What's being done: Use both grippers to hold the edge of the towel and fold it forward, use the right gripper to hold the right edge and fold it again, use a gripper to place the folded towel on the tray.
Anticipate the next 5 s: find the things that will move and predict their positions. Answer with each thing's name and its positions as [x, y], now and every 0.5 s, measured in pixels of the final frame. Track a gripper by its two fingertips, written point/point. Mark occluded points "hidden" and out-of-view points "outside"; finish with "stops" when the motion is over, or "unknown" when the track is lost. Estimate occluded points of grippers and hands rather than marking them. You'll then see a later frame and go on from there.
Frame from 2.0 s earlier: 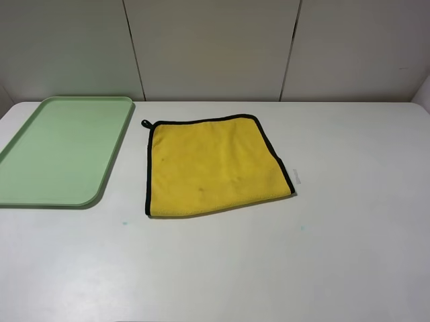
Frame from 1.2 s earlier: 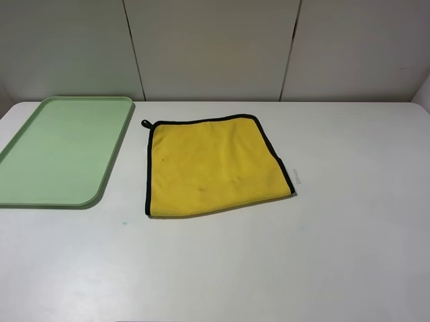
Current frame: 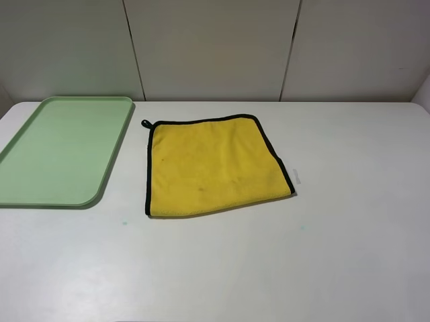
left gripper: outside outside outside outside [26, 214]/[18, 132] [70, 211]/[69, 130] [103, 220]/[106, 140] [129, 227]/[132, 155] [143, 228]/[148, 165] [151, 225]/[160, 165] [158, 223]/[169, 166]
right gripper: outside outside [425, 187]/[429, 117] [405, 179]/[429, 104] [396, 165]/[429, 89] [391, 178]/[425, 100] [361, 184]/[382, 116] [331, 192]/[341, 135] [323, 191]/[332, 138] [321, 187]/[332, 135] [318, 185]/[329, 134]

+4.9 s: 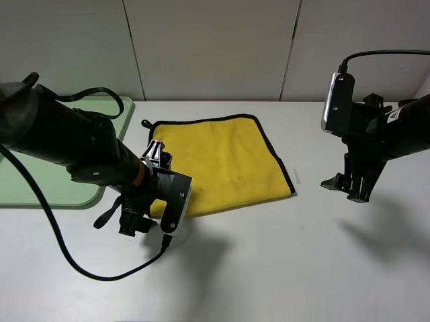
left gripper: [158, 223]/[169, 166] [159, 222]/[170, 165] [159, 221]/[170, 165] [160, 221]/[171, 165] [162, 220]/[172, 165] [162, 220]/[172, 165] [162, 220]/[172, 165] [162, 214]/[169, 176] [161, 206]/[164, 193] [160, 204]/[162, 198] [159, 204]/[161, 198]
right gripper: [320, 184]/[331, 133] [307, 188]/[315, 139] [294, 194]/[299, 148] [287, 197]/[293, 152] [285, 196]/[291, 152] [283, 195]/[289, 153] [281, 193]/[287, 153] [280, 193]/[283, 162] [265, 205]/[264, 168] [259, 208]/[258, 170] [258, 209]/[257, 170]

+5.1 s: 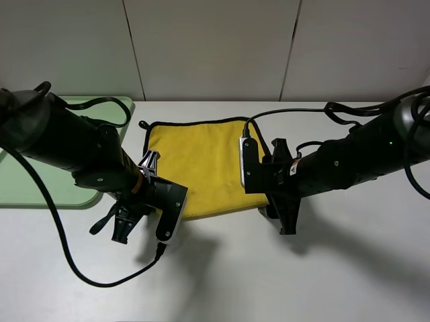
yellow towel with black trim: [210, 169] [209, 169] [208, 168] [209, 169] [214, 169] [218, 169] [220, 170] [216, 173] [206, 174] [196, 172] [200, 171]
left gripper: [159, 204]/[161, 198] [159, 204]/[161, 198] [159, 204]/[161, 198] [157, 200]/[159, 194] [153, 182]/[155, 176] [143, 163]/[145, 157] [131, 154]/[132, 148] [127, 157]/[128, 151] [129, 158]/[130, 152] [132, 148]/[133, 143] [143, 144]/[144, 139]
right gripper: [258, 209]/[257, 170] [255, 201]/[255, 178] [254, 196]/[254, 185] [257, 198]/[257, 193] [264, 205]/[264, 199] [274, 193]/[276, 187] [285, 180]/[286, 173] [282, 171]/[283, 165] [267, 162]/[268, 157] [253, 156]/[253, 151] [259, 159]/[261, 153]

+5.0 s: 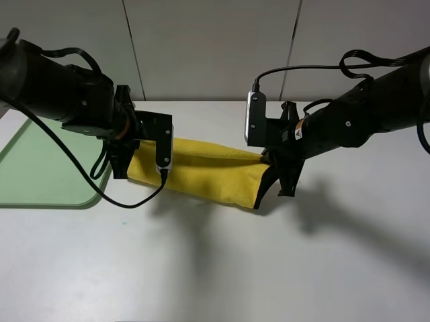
left gripper: [144, 144]/[144, 138] [148, 150]/[149, 144] [146, 150]/[148, 142] [143, 164]/[146, 133] [144, 166]/[144, 129] [144, 166]/[144, 129] [146, 167]/[145, 129] [148, 169]/[147, 129] stops
right gripper: [260, 159]/[261, 154] [254, 148]/[255, 143] [253, 148]/[254, 141] [253, 158]/[258, 130] [252, 165]/[259, 123] [247, 155]/[261, 115] [254, 116]/[267, 91] [269, 68]/[280, 63] [351, 135]/[404, 87] [420, 204]/[429, 166] [415, 241]/[429, 208]

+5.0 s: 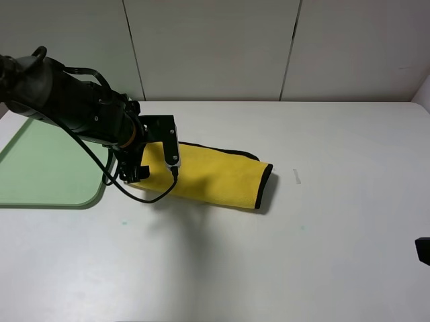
left gripper: [150, 170]/[148, 129] [152, 167]/[142, 133] [153, 165]/[136, 136] [154, 162]/[130, 139] [164, 159]/[122, 148] [158, 153]/[113, 148] [163, 161]/[120, 159] [163, 162]/[121, 160] [153, 162]/[136, 160] [149, 161]/[138, 160] [147, 159]/[140, 159]

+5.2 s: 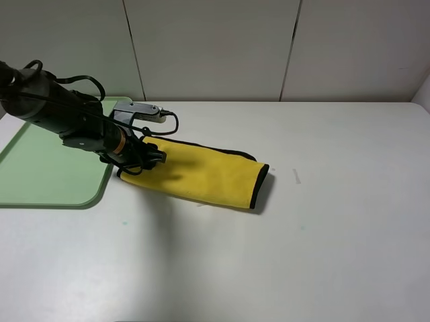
yellow towel with black trim: [196, 172] [199, 171] [200, 171] [199, 167] [193, 159] [188, 151] [197, 153] [205, 160] [207, 162] [209, 163] [211, 163]
left gripper: [146, 159]/[140, 158] [151, 156]/[145, 156] [154, 155]/[149, 155] [157, 150]/[152, 150] [163, 140]/[157, 139] [169, 129]/[163, 128] [196, 137]/[191, 136] [221, 153]/[216, 151] [227, 159]/[221, 158] [236, 164]/[215, 156] [243, 168]/[208, 154]

